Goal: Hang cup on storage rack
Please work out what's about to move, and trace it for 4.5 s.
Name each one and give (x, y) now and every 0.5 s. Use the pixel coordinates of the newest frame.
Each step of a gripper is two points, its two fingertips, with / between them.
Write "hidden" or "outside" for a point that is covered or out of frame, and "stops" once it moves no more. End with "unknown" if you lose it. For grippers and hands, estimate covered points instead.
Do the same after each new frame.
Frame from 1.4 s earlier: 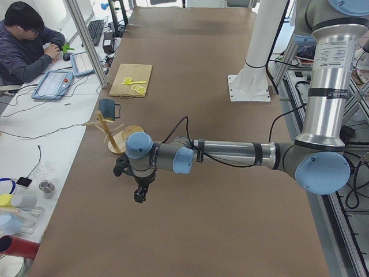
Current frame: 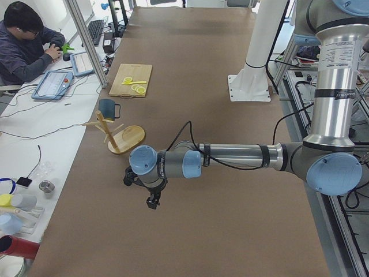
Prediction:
robot's left gripper: (158, 203)/(165, 183) (162, 207)/(169, 186) (165, 208)/(171, 187) stops

